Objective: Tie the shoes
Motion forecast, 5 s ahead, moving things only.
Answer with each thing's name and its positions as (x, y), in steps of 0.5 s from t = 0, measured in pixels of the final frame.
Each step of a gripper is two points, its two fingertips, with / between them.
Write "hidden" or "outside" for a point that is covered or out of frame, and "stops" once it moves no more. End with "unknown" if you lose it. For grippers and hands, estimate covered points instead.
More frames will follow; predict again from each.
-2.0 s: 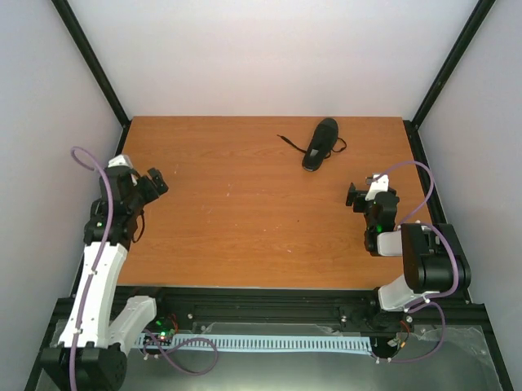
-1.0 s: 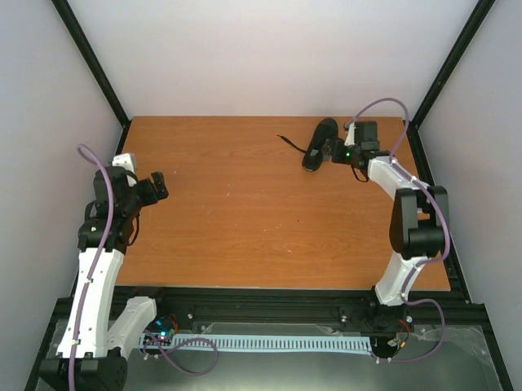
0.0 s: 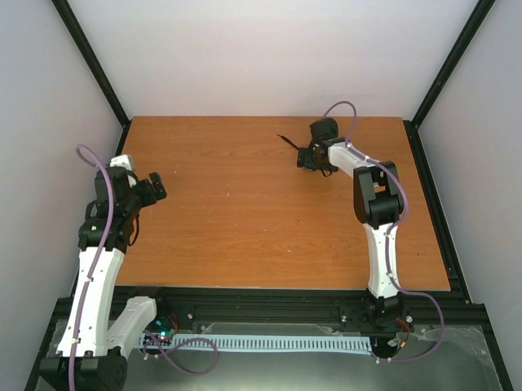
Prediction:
black lace-up shoe: (321, 144) (315, 146) (308, 163) (305, 171) (292, 182) (273, 208) (269, 224) stops
robot's left gripper: (124, 187)/(157, 176) (126, 191)/(159, 180) (141, 189)/(167, 181) (144, 191)/(174, 182) (139, 208)/(167, 191) (149, 211)/(176, 196) (158, 209)/(183, 196) (164, 193)/(189, 185) (147, 192)/(177, 182) (137, 196)/(166, 183) (138, 201)/(167, 186)
robot's right gripper: (300, 163)/(325, 166) (313, 163)/(320, 164) (323, 172)/(324, 173) (327, 189)/(328, 189) (313, 195)/(313, 195) (293, 222)/(293, 222) (257, 227)/(283, 224) (294, 193)/(318, 194) (284, 195)/(302, 195) (287, 197)/(302, 197) (298, 195)/(299, 195)

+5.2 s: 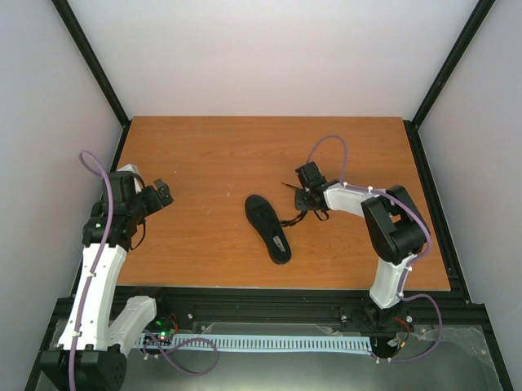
robot's left gripper: (138, 201)/(167, 187) (170, 199)/(195, 188) (240, 204)/(261, 207) (260, 212)/(282, 220) (246, 208)/(270, 214) (239, 204)/(265, 210) (259, 195)/(282, 203) (287, 203)/(305, 214) (298, 207)/(300, 208) (278, 209)/(278, 209) (272, 217)/(272, 217)
robot's right gripper: (306, 201)/(306, 201) (326, 226)/(326, 226) (323, 210)/(332, 212) (315, 211)/(322, 211) (321, 208)/(321, 208) (327, 187)/(327, 187) (299, 167)/(299, 167) (295, 163)/(295, 163) (295, 160)/(295, 160) (281, 168)/(281, 168) (282, 174)/(304, 177)

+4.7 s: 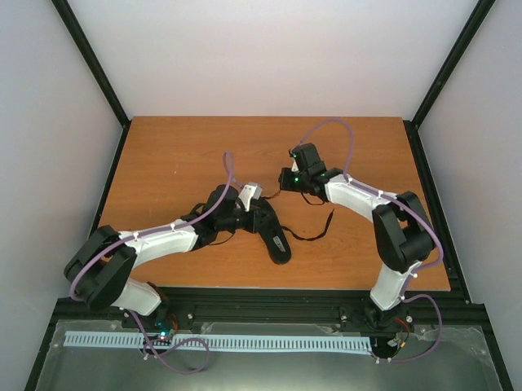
robot's left gripper: (272, 215)/(272, 215) (272, 217)/(272, 217) (276, 219)/(276, 219) (276, 219)/(276, 219) (282, 217)/(285, 219) (281, 215)/(283, 217) (278, 218)/(282, 220) (276, 216)/(284, 221) (281, 210)/(291, 217) (286, 208)/(297, 215) (292, 214)/(294, 215)
robot's right gripper: (279, 180)/(282, 180) (309, 182)/(332, 188) (314, 223)/(331, 229) (314, 225)/(314, 225) (309, 169)/(309, 169) (307, 201)/(318, 202) (305, 215)/(312, 216) (301, 198)/(301, 198) (293, 185)/(293, 185) (289, 185)/(289, 185) (285, 176)/(285, 176)

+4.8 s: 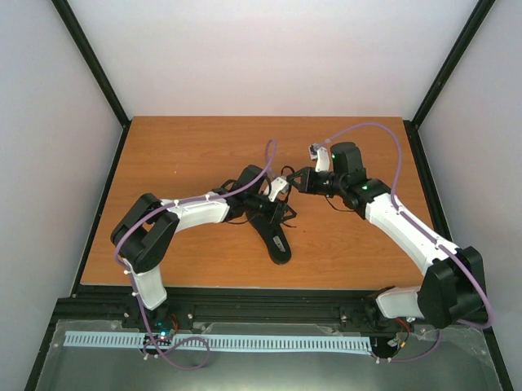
black lace-up shoe: (268, 228) (268, 228) (268, 229) (267, 234) (266, 237) stops
robot's left gripper: (289, 211)/(296, 215) (283, 221)/(283, 221) (280, 221)/(280, 221) (281, 226)/(281, 226) (279, 236)/(279, 236) (279, 239)/(279, 239) (277, 239)/(278, 240) (273, 237)/(276, 240) (271, 234)/(273, 237) (272, 234)/(273, 235) (274, 231)/(274, 231)
robot's right gripper: (287, 179)/(287, 179) (276, 179)/(276, 179) (268, 184)/(281, 186) (281, 192)/(294, 189) (283, 212)/(292, 203) (269, 226)/(275, 215) (259, 230)/(263, 218) (258, 233)/(263, 221) (258, 233)/(264, 220) (258, 231)/(265, 218) (256, 238)/(263, 226)

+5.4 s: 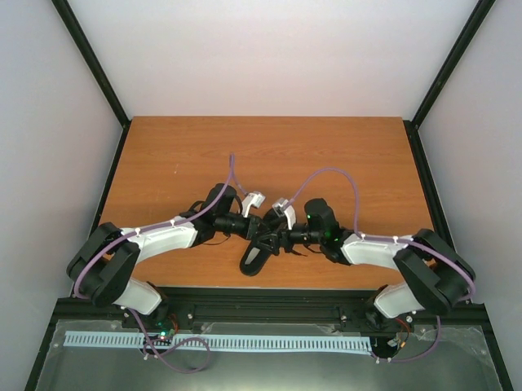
robot's left gripper: (273, 230)/(273, 230) (272, 229)/(272, 229) (271, 228)/(271, 228) (271, 228)/(271, 228) (272, 226)/(272, 226) (263, 219)/(270, 220) (244, 213)/(256, 219) (257, 231)/(261, 233) (262, 234)/(265, 234) stops
robot's right gripper: (254, 240)/(264, 227) (265, 237)/(278, 226) (261, 237)/(271, 227) (257, 238)/(265, 230) (261, 233)/(262, 232) (265, 233)/(265, 233) (265, 234)/(265, 234) (265, 237)/(265, 237) stops

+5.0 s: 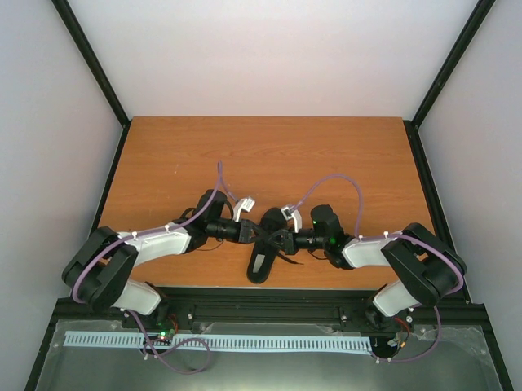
robot's left gripper: (265, 236)/(268, 236) (266, 235)/(267, 235) (266, 235)/(266, 235) (262, 235)/(268, 237) (264, 241)/(269, 242) (268, 239)/(271, 240) (265, 234)/(265, 234) (253, 230)/(254, 231) (237, 221)/(238, 221) stops
robot's right gripper: (265, 239)/(265, 239) (266, 239)/(267, 238) (269, 239)/(270, 238) (271, 238)/(271, 238) (271, 238)/(271, 238) (271, 238)/(271, 238) (274, 238)/(274, 238) (276, 238)/(276, 238) (274, 239)/(276, 237) (279, 249)/(290, 244) (277, 251)/(286, 247)

